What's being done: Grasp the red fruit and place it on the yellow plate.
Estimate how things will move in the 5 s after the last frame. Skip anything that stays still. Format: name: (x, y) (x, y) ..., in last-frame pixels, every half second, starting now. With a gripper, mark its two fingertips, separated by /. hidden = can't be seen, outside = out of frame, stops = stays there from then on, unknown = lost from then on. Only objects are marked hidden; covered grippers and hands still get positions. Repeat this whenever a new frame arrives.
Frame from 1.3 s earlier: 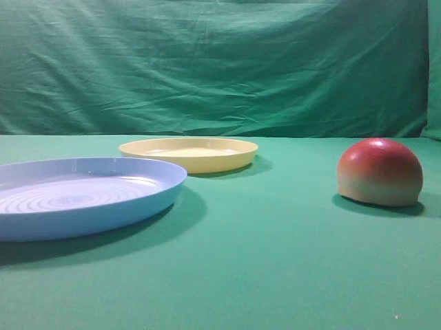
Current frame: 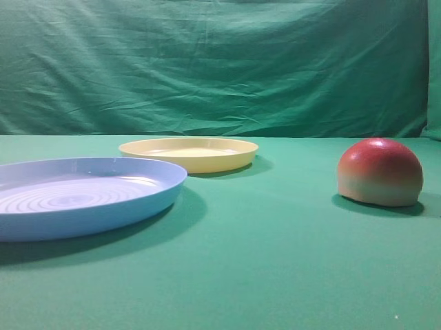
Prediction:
red fruit: (380, 173) (380, 173) (380, 173) (380, 173) (380, 173) (380, 173) (380, 173) (380, 173) (341, 163) (281, 148) (220, 133)
black robot gripper: outside outside outside outside outside (429, 74)/(440, 58) (386, 115)/(436, 98) (346, 173)/(422, 153) (306, 180)/(373, 161) (251, 163)/(306, 149) (197, 146)/(239, 137)

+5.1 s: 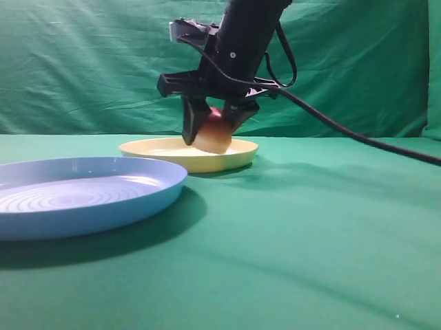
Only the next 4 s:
red fruit: (211, 131) (203, 136) (198, 140) stops
black robot gripper: (188, 144)/(229, 135) (206, 74)/(229, 72) (217, 32)/(229, 34) outside outside outside outside outside outside

